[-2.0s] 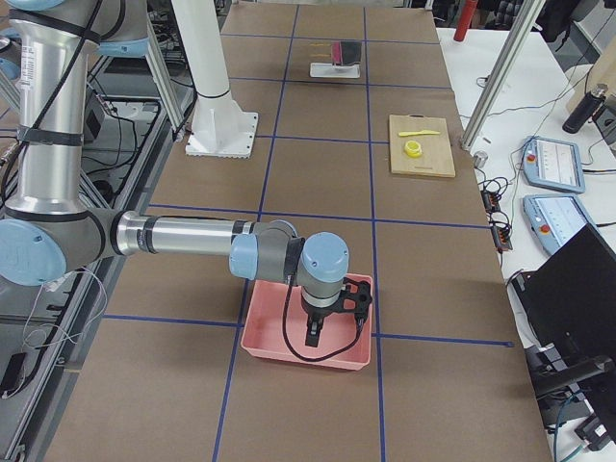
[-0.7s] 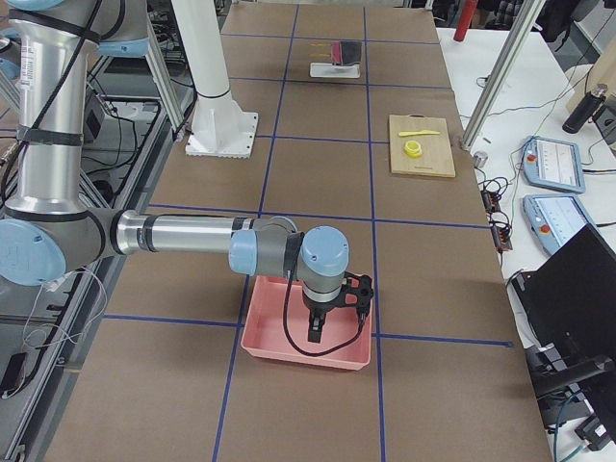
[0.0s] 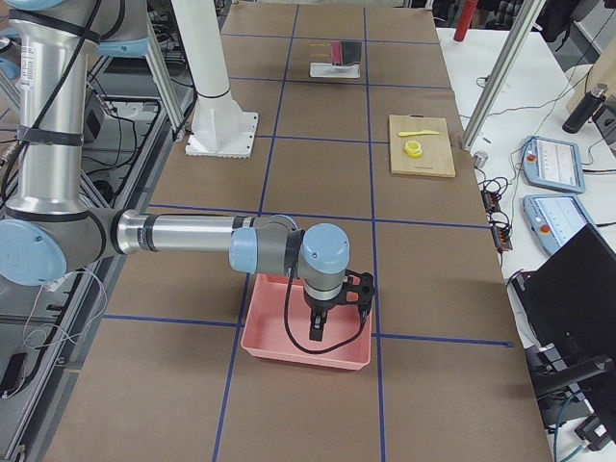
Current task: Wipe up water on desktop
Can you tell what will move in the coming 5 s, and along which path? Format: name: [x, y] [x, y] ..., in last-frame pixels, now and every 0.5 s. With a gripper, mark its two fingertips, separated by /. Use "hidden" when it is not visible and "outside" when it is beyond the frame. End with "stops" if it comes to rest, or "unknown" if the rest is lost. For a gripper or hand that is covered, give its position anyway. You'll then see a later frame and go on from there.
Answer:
robot's left gripper: outside outside outside outside outside outside/[359, 4] [356, 17]/[358, 22] [348, 35]/[352, 39] [346, 41]/[348, 45] [344, 46]/[346, 48] [344, 46]/[345, 49]
robot's right gripper: [322, 298]/[317, 332] [322, 297]/[317, 332] [323, 295]/[318, 330] [322, 295]/[318, 330] [332, 287]/[329, 321] [349, 270]/[350, 304] [349, 266]/[352, 298] [349, 264]/[351, 297] stops

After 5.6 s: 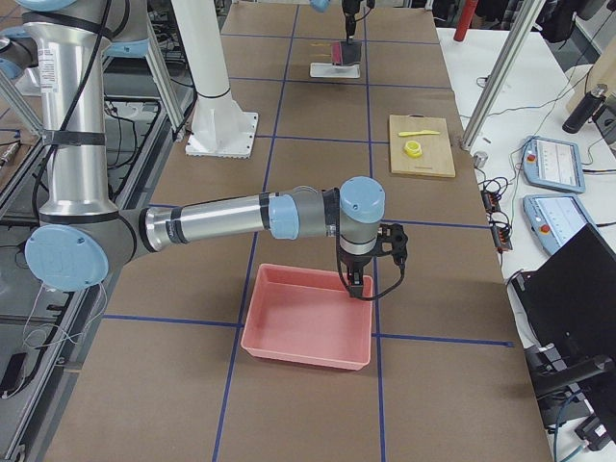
grey and pink cloth: [346, 53] [346, 53] [348, 41] [350, 27] [357, 32] [363, 39] [364, 51] [354, 72] [344, 94] [331, 106] [326, 110]
robot's left gripper: [344, 46]/[345, 49] [344, 48]/[344, 48] [342, 44]/[342, 45] [347, 22]/[348, 22] [361, 12]/[361, 12] [368, 30]/[369, 30] [359, 66]/[359, 66] [351, 80]/[351, 80] [344, 90]/[345, 90] [332, 101]/[333, 101] [324, 100]/[325, 100]
robot's right gripper: [351, 259]/[353, 292] [351, 259]/[353, 291] [351, 256]/[353, 288] [354, 249]/[358, 282] [364, 219]/[378, 246] [368, 160]/[385, 182] [349, 125]/[368, 142] [326, 105]/[344, 119] [313, 99]/[332, 112] stops

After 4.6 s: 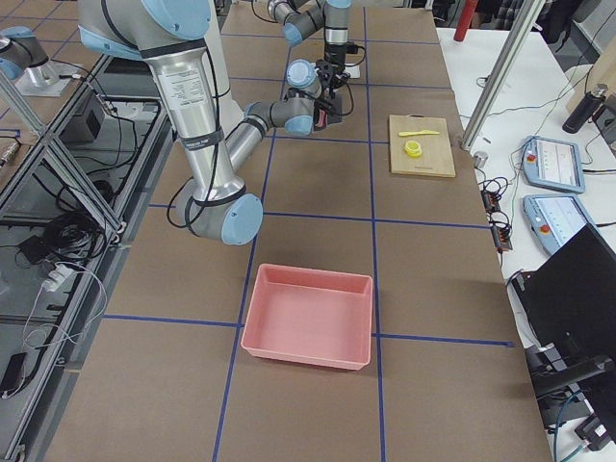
grey and pink cloth: [327, 110] [325, 110] [323, 110] [321, 111] [320, 113] [322, 125] [325, 137] [328, 154] [333, 186] [337, 218] [330, 226]
robot's left gripper: [329, 102]/[329, 102] [324, 100]/[325, 101] [324, 101]/[325, 102] [322, 103]/[323, 103] [321, 104]/[321, 104] [320, 103]/[321, 103] [330, 79]/[345, 82] [348, 45]/[363, 48] [358, 28]/[368, 34] [360, 18]/[366, 27] [361, 10]/[365, 20]
robot's right gripper: [310, 99]/[328, 112] [310, 99]/[329, 113] [311, 100]/[327, 112] [315, 101]/[323, 108] [316, 102]/[322, 106] [319, 104]/[320, 105] [323, 111]/[323, 112] [332, 140]/[333, 140] [344, 183]/[345, 183] [353, 218]/[354, 218] [331, 217]/[332, 217]

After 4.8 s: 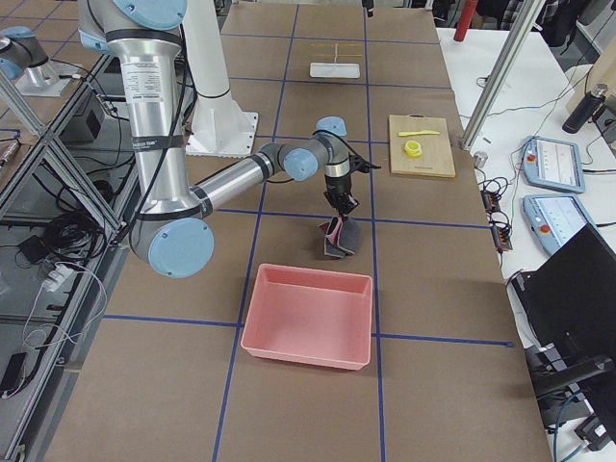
grey and pink cloth: [340, 237] [317, 212] [294, 187] [295, 191] [306, 202] [319, 208] [332, 215] [324, 218] [299, 218] [289, 219] [297, 220]
robot's left gripper: [361, 12]/[366, 21] [361, 9]/[365, 19] [362, 7]/[366, 17] [363, 9]/[367, 19] [359, 9]/[363, 19] outside/[351, 9] outside/[341, 3] stops
robot's right gripper: [343, 220]/[344, 220] [315, 203]/[316, 204] [291, 170]/[291, 170] [295, 174]/[295, 174] [315, 197]/[315, 197] [335, 223]/[335, 224] [344, 217]/[345, 217] [331, 196]/[332, 196] [299, 200]/[300, 200] [283, 205]/[284, 206] [310, 217]/[310, 218]

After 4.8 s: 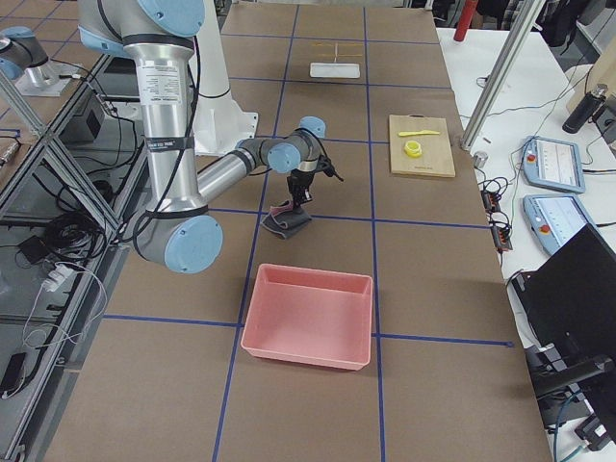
grey and pink cloth: [286, 219] [312, 220] [338, 220] [358, 222] [370, 226] [362, 246] [334, 281] [306, 317] stops
robot's left gripper: outside outside/[343, 0] outside/[342, 0] outside/[342, 0] outside outside outside/[341, 1] outside/[341, 1] outside/[341, 0] outside outside
robot's right gripper: [294, 207]/[294, 208] [328, 231]/[329, 232] [349, 221]/[349, 222] [366, 188]/[367, 189] [385, 202]/[386, 203] [354, 274]/[355, 275] [325, 297]/[326, 298] [314, 290]/[319, 299] [339, 265]/[358, 291] [368, 258]/[382, 290] [365, 281]/[371, 318]

